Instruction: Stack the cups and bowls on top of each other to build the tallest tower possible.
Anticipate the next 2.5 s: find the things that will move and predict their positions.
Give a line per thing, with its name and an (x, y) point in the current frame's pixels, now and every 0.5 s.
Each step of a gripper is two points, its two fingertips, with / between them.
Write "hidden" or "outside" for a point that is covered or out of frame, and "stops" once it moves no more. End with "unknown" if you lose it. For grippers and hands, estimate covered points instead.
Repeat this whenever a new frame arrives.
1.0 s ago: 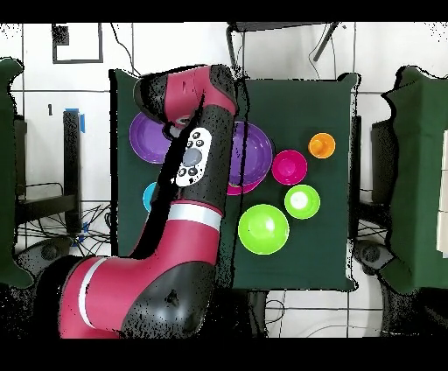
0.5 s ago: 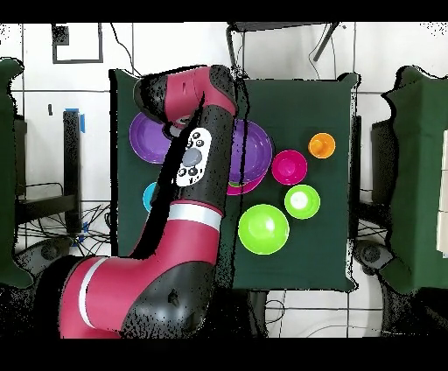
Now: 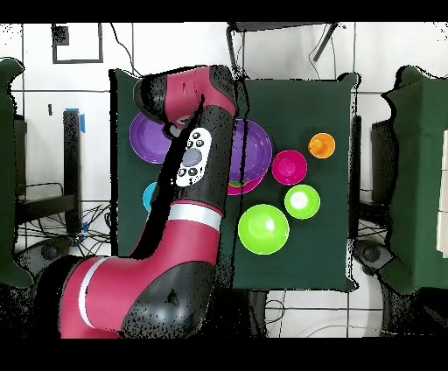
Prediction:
purple bowl: (238, 151) (239, 156) (238, 163) stops
gripper: (221, 138)/(221, 138) (222, 144)/(222, 144) (221, 152)/(221, 152) (220, 153)/(220, 153) (220, 151)/(220, 151) (216, 149)/(221, 151)

